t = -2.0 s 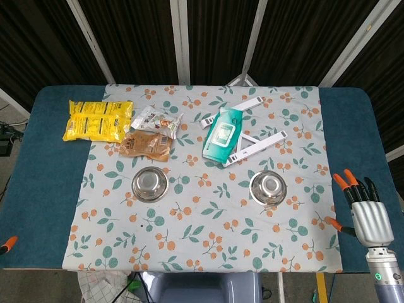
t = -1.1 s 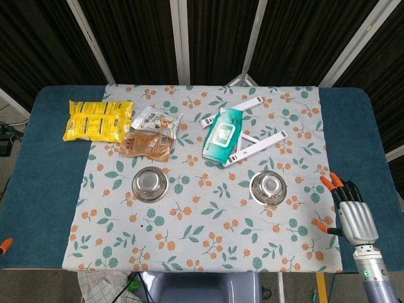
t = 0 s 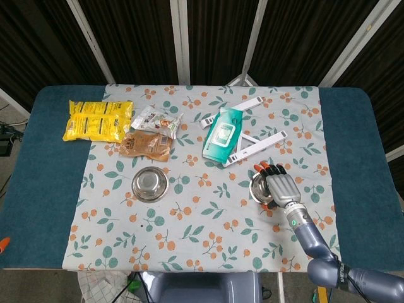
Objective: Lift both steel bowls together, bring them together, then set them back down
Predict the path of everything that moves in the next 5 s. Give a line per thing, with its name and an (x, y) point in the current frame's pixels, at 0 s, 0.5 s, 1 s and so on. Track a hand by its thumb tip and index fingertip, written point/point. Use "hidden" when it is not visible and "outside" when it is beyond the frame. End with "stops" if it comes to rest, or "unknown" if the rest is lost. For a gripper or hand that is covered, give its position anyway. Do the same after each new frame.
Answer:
steel bowl: (150, 184) (150, 184) (150, 184) (150, 184) (150, 184) (150, 184) (151, 186) (153, 189) (152, 190) (148, 180) (143, 153)
steel bowl: (268, 188) (268, 188) (267, 192) (272, 184) (284, 178) (293, 175) (301, 173) (309, 171) (312, 171) (309, 165) (287, 149)
left hand: (9, 238)/(0, 196) (12, 238)/(0, 196) (18, 237)/(4, 194) (55, 222)/(54, 179) (97, 198)/(103, 159) (125, 197)/(132, 159) (142, 204)/(153, 168) (156, 206)/(167, 173) (157, 205)/(166, 178) (154, 194)/(161, 166) (148, 165)/(147, 132)
right hand: (261, 206)/(254, 165) (264, 206)/(256, 169) (262, 207)/(257, 177) (266, 201)/(263, 168) (279, 195)/(277, 160) (286, 192)/(285, 157) (294, 190)/(294, 155) (301, 189)/(302, 153) (304, 188)/(306, 152) (300, 182)/(303, 146) (278, 165)/(282, 128)

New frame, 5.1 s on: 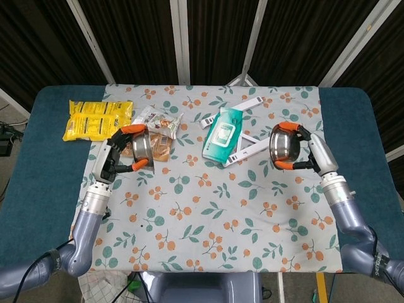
steel bowl: (143, 150) (161, 150) (182, 156) (197, 163) (201, 168) (201, 169) (199, 168) (185, 164) (142, 174) (133, 188) (144, 186)
steel bowl: (284, 146) (256, 143) (237, 154) (221, 164) (218, 167) (220, 167) (229, 163) (249, 157) (271, 165) (265, 182) (266, 182)
left hand: (148, 161)/(145, 128) (165, 163)/(162, 129) (187, 171)/(183, 135) (202, 180)/(198, 143) (207, 184)/(204, 149) (208, 187)/(205, 152) (207, 186)/(204, 152) (194, 183)/(191, 150) (154, 187)/(151, 160) (147, 195)/(144, 171) (157, 196)/(156, 163)
right hand: (275, 163)/(279, 125) (250, 159)/(248, 122) (232, 170)/(228, 134) (217, 182)/(210, 145) (213, 184)/(208, 148) (215, 183)/(211, 147) (224, 180)/(220, 143) (244, 175)/(240, 137) (268, 185)/(260, 149) (264, 199)/(252, 168) (264, 198)/(254, 164)

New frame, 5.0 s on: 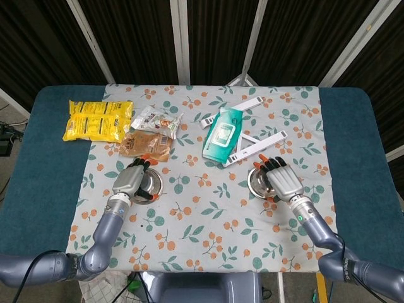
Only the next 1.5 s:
left hand: (158, 196)/(157, 162) (146, 194)/(144, 156) (77, 206)/(69, 164) (37, 231)/(20, 190)
right hand: (264, 198)/(254, 163) (274, 192)/(269, 151) (314, 189)/(323, 142) (325, 218)/(330, 170)

